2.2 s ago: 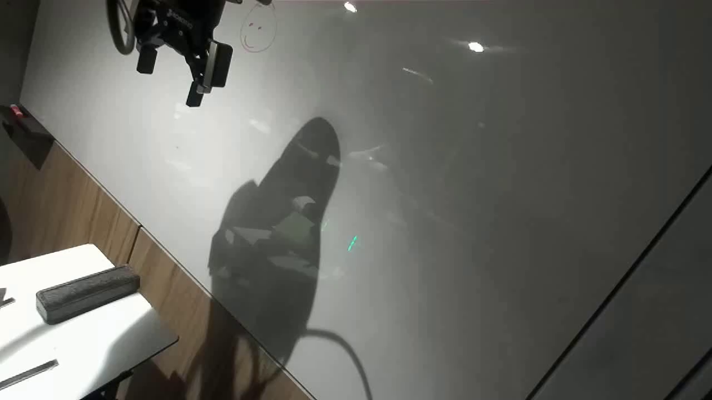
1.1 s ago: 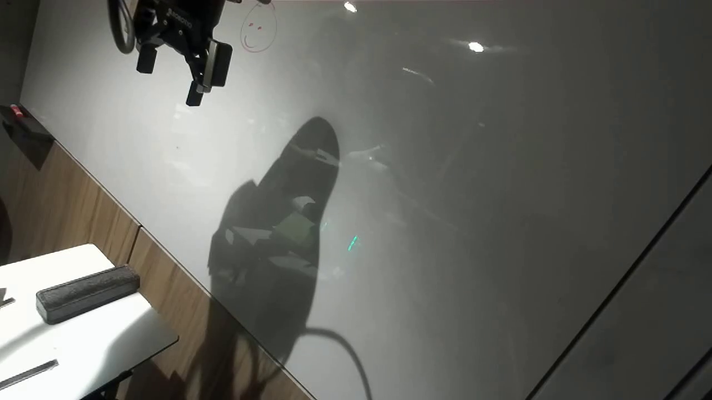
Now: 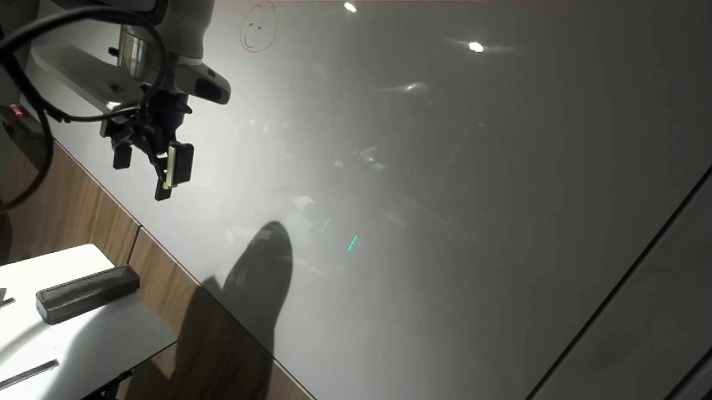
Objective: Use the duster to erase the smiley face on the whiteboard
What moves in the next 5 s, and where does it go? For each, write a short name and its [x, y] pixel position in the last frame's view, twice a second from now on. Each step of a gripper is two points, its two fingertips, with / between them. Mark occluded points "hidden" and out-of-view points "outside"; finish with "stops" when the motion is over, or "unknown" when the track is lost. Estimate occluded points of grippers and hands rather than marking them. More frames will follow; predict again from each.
dark whiteboard duster: [88, 294] [88, 294] [88, 294] [88, 294] [88, 294] [87, 294] [91, 290] [121, 249] [174, 154] [220, 78] [236, 52]
gripper: [162, 198]/[123, 170] [143, 232]/[107, 206] [122, 275]/[89, 249] [114, 286]/[82, 261] [117, 287]/[85, 262] [112, 293]/[85, 270] [106, 292]/[89, 278] [141, 252]/[123, 240] [187, 150]/[168, 139] [238, 70]/[220, 60] [241, 55]/[224, 45]

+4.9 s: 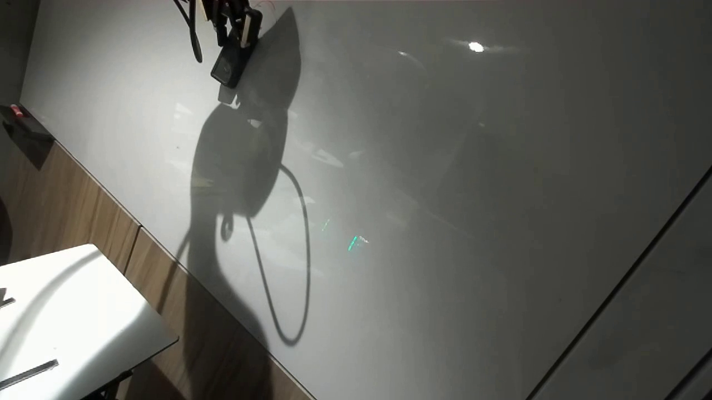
dark whiteboard duster: [235, 57] [247, 21] [258, 18] [269, 53] [251, 32] [232, 11] [228, 8] [236, 17] [256, 35] [242, 98] [150, 206]
gripper: [241, 57]/[224, 47] [253, 19]/[236, 9] [264, 22]/[247, 12] [272, 69]/[256, 59] [269, 71]/[251, 61] [238, 14]/[220, 6] [233, 1]/outside [243, 20]/[225, 13] [273, 25]/[255, 19] [248, 107]/[229, 99] [159, 209]/[137, 199]

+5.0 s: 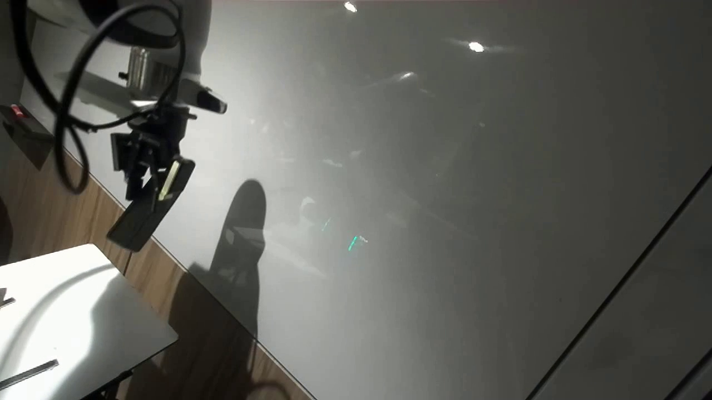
dark whiteboard duster: [150, 206] [110, 266] [73, 292] [69, 292] [82, 291] [82, 308] stops
gripper: [159, 209]/[137, 199] [119, 270]/[96, 257] [86, 295]/[63, 282] [75, 295]/[51, 282] [99, 290]/[74, 275] [109, 297]/[70, 272] [165, 250]/[127, 226] [175, 176]/[129, 155] [154, 125]/[97, 103] [143, 108]/[73, 85] [141, 107]/[68, 82]

